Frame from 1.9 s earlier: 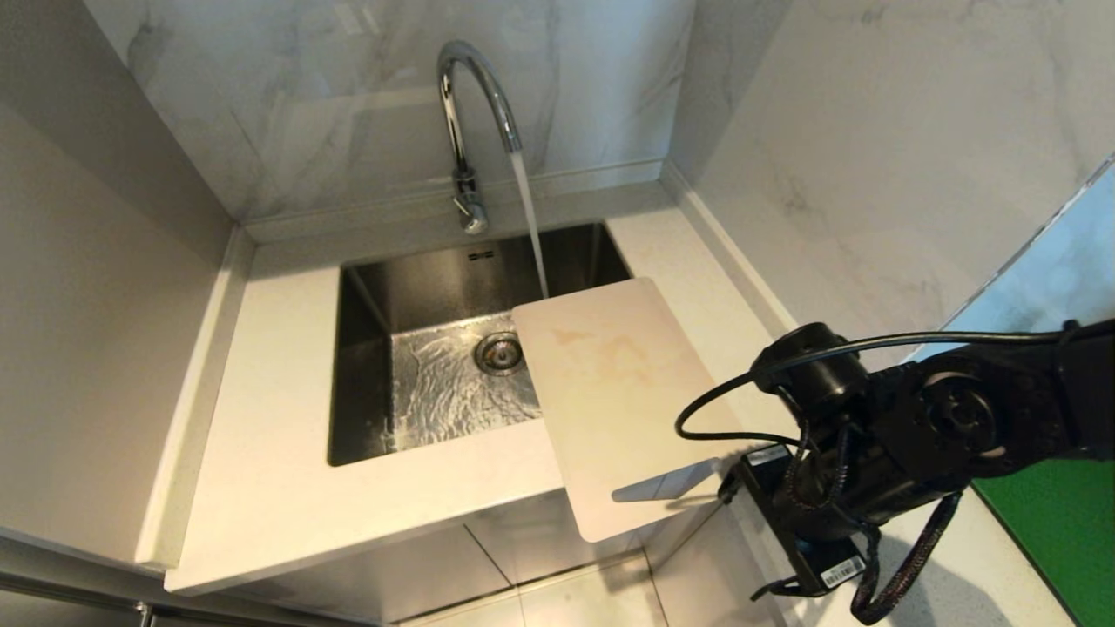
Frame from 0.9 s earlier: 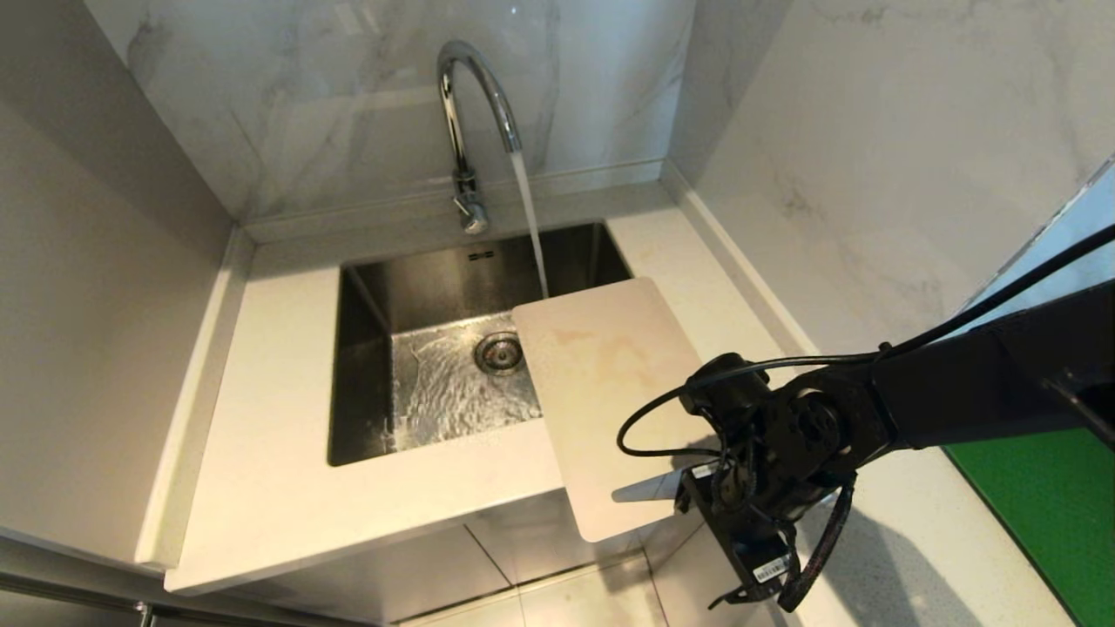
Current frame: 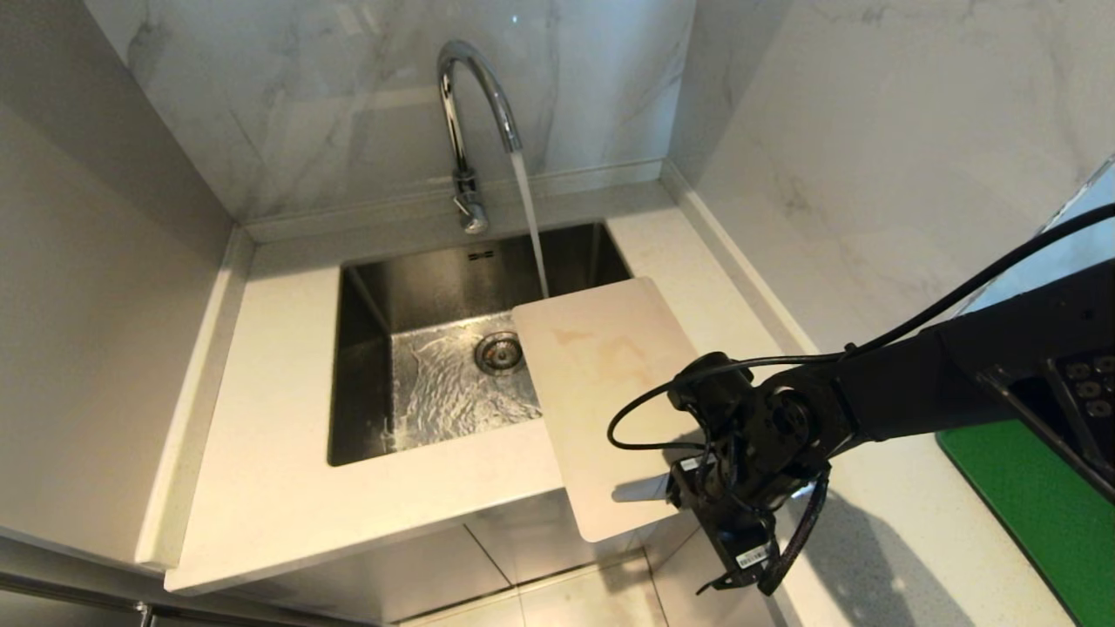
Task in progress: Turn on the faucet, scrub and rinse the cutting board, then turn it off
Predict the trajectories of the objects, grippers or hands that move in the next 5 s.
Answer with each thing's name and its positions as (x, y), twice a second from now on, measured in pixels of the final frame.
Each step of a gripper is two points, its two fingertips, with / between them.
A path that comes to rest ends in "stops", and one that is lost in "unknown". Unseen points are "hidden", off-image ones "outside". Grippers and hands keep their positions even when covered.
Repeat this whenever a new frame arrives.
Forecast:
beige cutting board: (625, 402) (625, 402) (627, 404) (627, 406) (627, 406) (627, 406) (627, 409) (627, 419) (614, 435) (624, 453) (639, 449)
robot's right gripper: (672, 493)/(721, 576) (671, 497)/(719, 578) (671, 500)/(719, 579) (667, 502)/(715, 579) (665, 508)/(713, 583) (664, 508)/(712, 583) (674, 518)/(703, 563) (684, 528)/(692, 541) (695, 508)/(705, 520) (737, 505)/(751, 516) (759, 472)/(775, 482)

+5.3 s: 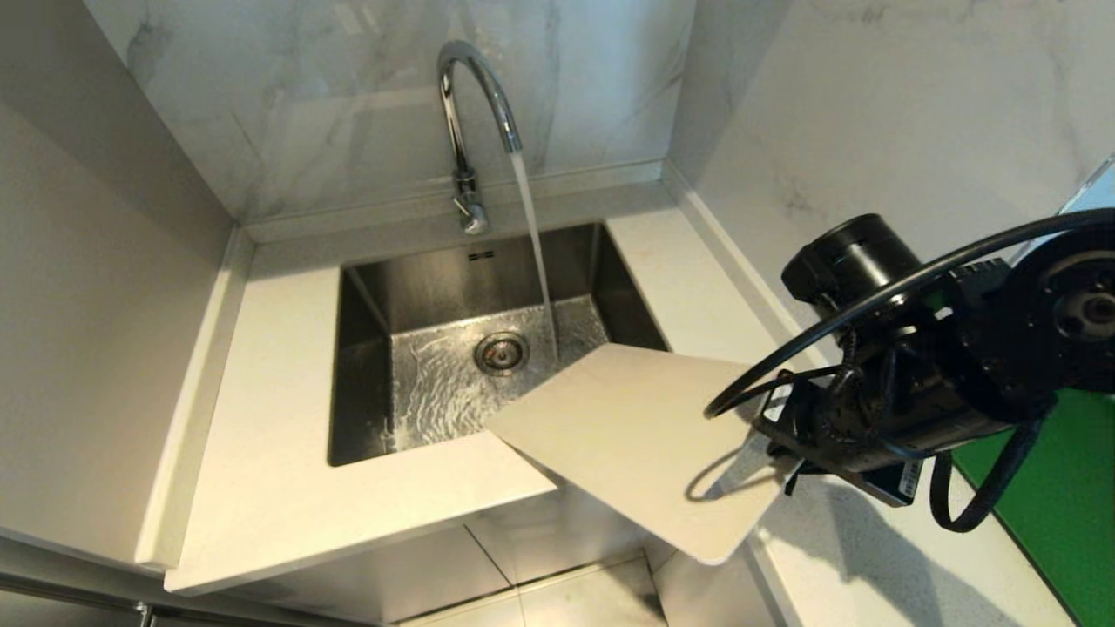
beige cutting board: (646, 444) (657, 415) (666, 417) (684, 369) (695, 346) (703, 316) (711, 285) (719, 256) (734, 254) (747, 253) (749, 255)
robot's right gripper: (779, 448)/(796, 457) (785, 381)/(803, 382) (775, 323)/(790, 323) (778, 286)/(790, 289) (785, 250)/(794, 253) (793, 209)/(799, 213) (807, 147)/(812, 152) (815, 127)/(819, 133) (836, 110)/(840, 117) (839, 119)/(844, 126) (841, 120)/(846, 126)

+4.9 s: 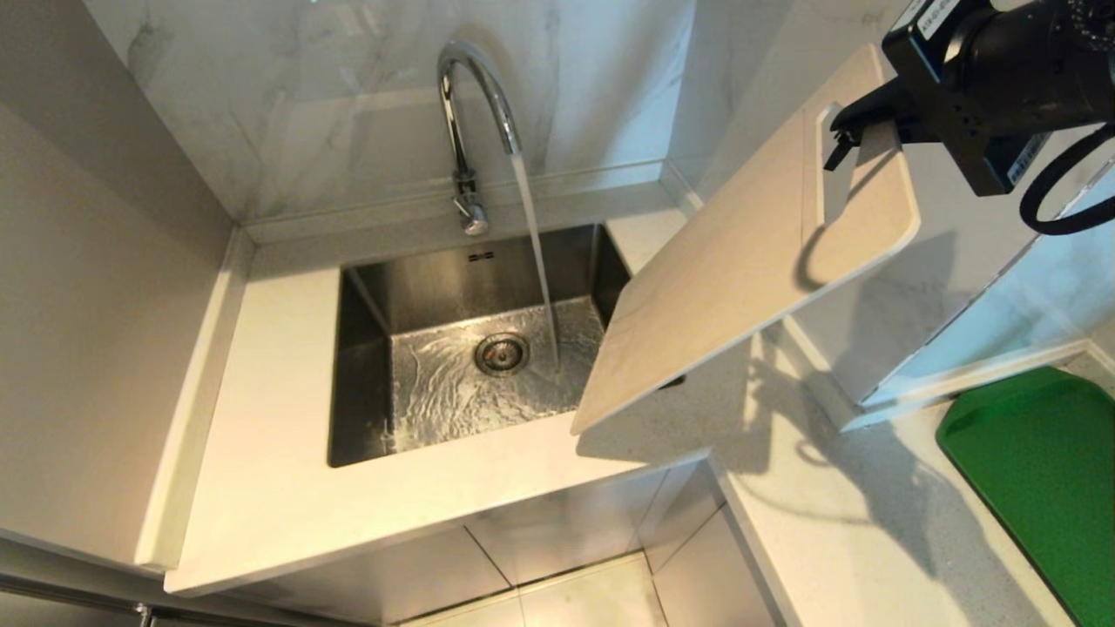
beige cutting board: (747, 254) (752, 257) (753, 259) (748, 260) (721, 264) (683, 270) (636, 282) (602, 299) (611, 315) (655, 341) (732, 353)
robot's right gripper: (839, 122)/(844, 128) (845, 123)/(850, 130) (844, 128)/(850, 134) (842, 134)/(847, 140) (836, 135)/(841, 142) (810, 144)/(815, 151) (727, 167)/(731, 173) (674, 217)/(677, 222) (673, 211)/(676, 216) (722, 218)/(727, 224) (816, 229)/(822, 236)

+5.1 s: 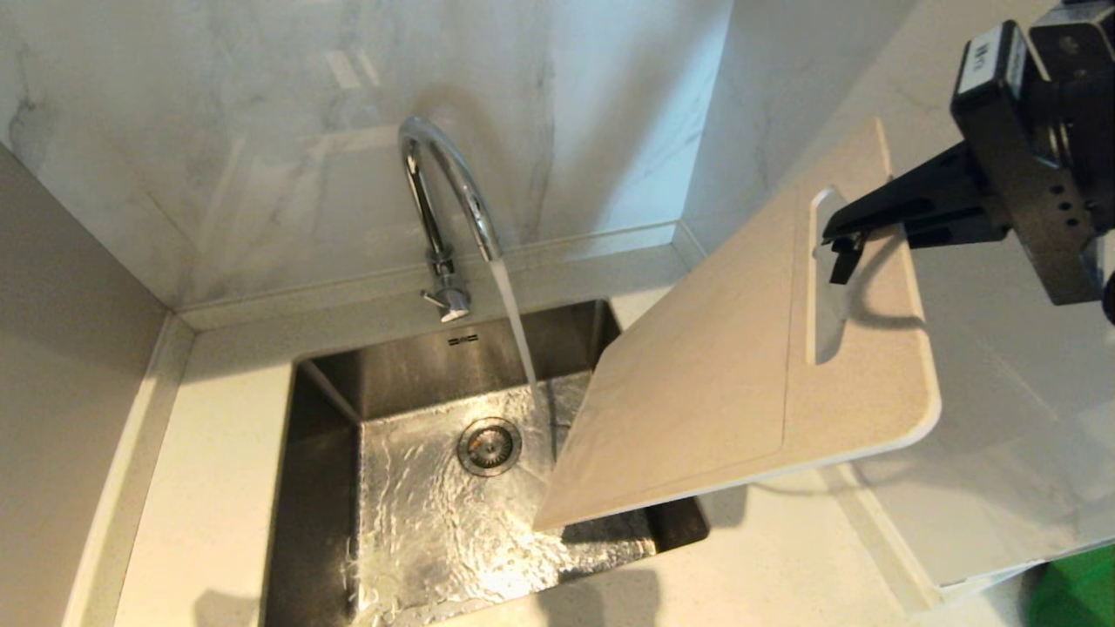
beige cutting board: (744, 354) (783, 349) (795, 365) (804, 381) (796, 374) (780, 345) (791, 344) (803, 342) (785, 337) (815, 341) (824, 349)
yellow and green sponge: hidden (2, 521) (186, 403) (381, 286) (556, 294) (631, 430) (673, 480) (646, 551) (557, 592) (542, 504) (626, 355)
robot's left gripper: outside outside (195, 388)/(196, 390) (399, 344)/(400, 345) (565, 368)/(567, 368) (634, 502)/(636, 503) (678, 531)/(680, 533) (645, 615)/(647, 616) outside (534, 552)/(535, 552) (640, 412)/(642, 412)
robot's right gripper: (829, 226)/(835, 233) (883, 202)/(889, 211) (892, 230)/(898, 239) (890, 237)/(896, 245) (886, 231)/(892, 239) (871, 219)/(877, 227) (874, 216)/(880, 224) (875, 201)/(880, 210) (877, 193)/(882, 202) (898, 182)/(903, 192) (909, 180)/(914, 191)

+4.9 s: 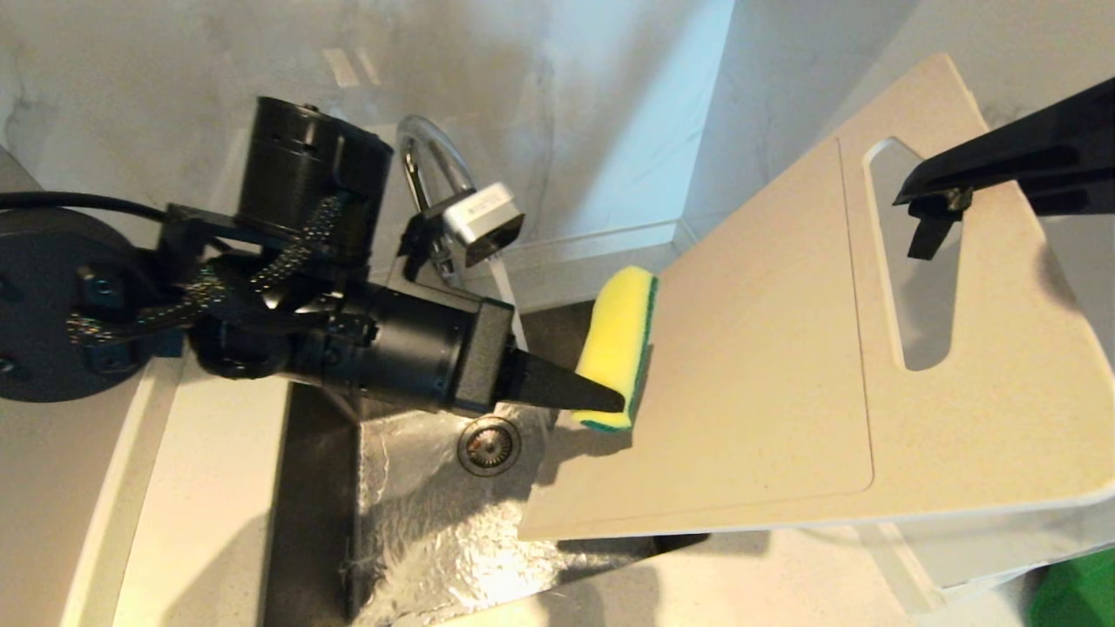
beige cutting board: (819, 348) (858, 355) (850, 354) (815, 372) (767, 387) (700, 363) (632, 339) (595, 321) (595, 312) stops
yellow and green sponge: (617, 350) (689, 387) (637, 440) (502, 477) (404, 469) (373, 430) (342, 392) (311, 365) (280, 352) (190, 353) (49, 392)
robot's left gripper: (623, 412)/(625, 412) (721, 414)/(723, 414) (644, 477)/(646, 477) (501, 530)/(502, 531) (376, 528)/(377, 528) (351, 471)/(352, 471) (343, 434)/(344, 434) (337, 426)/(338, 426) (318, 418)/(320, 418) (226, 402)/(228, 402) (69, 445)/(71, 445)
robot's right gripper: (908, 181)/(913, 192) (915, 179)/(920, 191) (911, 176)/(917, 189) (889, 186)/(895, 199) (819, 225)/(825, 235) (727, 228)/(732, 236) (673, 232)/(678, 239) (643, 224)/(648, 230) (639, 219)/(644, 225) (649, 218)/(654, 224) (650, 220)/(655, 225)

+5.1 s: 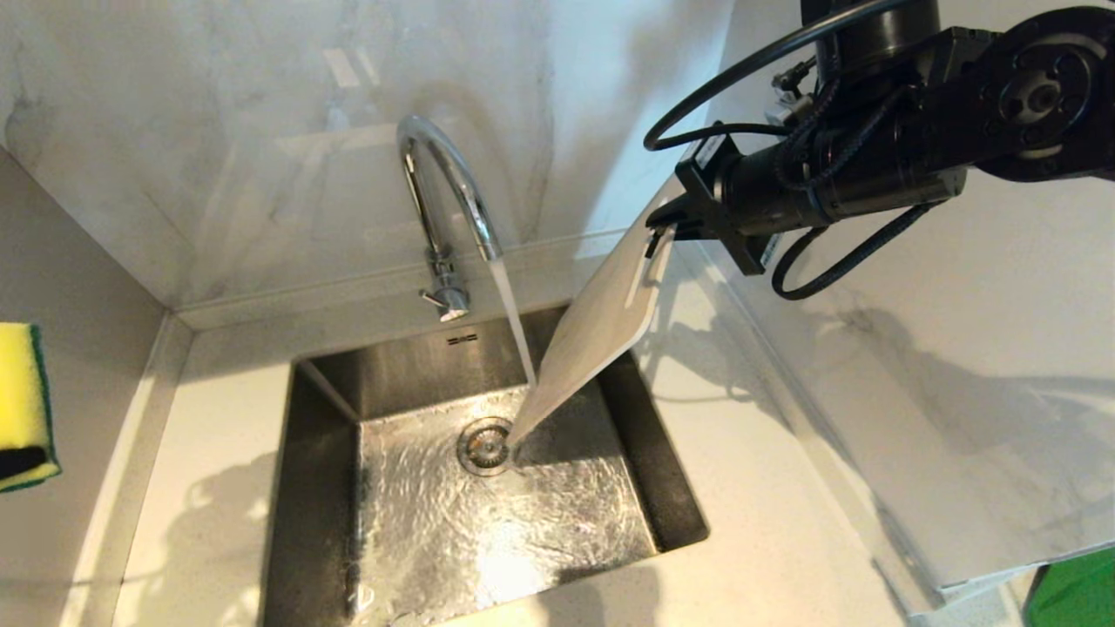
beige cutting board: (596, 307) (599, 300) (608, 293) (625, 280) (646, 261) (681, 245) (743, 286) (807, 332) (848, 383) (828, 447) (810, 503)
robot's left gripper: (43, 462)/(46, 462) outside outside outside outside outside stops
robot's right gripper: (651, 220)/(655, 225) (655, 207)/(660, 213) (660, 193)/(665, 199) (677, 167)/(682, 175) (714, 136)/(719, 144) (764, 95)/(769, 106) (862, 89)/(866, 102) (935, 158)/(941, 169) (903, 214)/(910, 223) (878, 292)/(886, 299) (878, 371)/(886, 376)

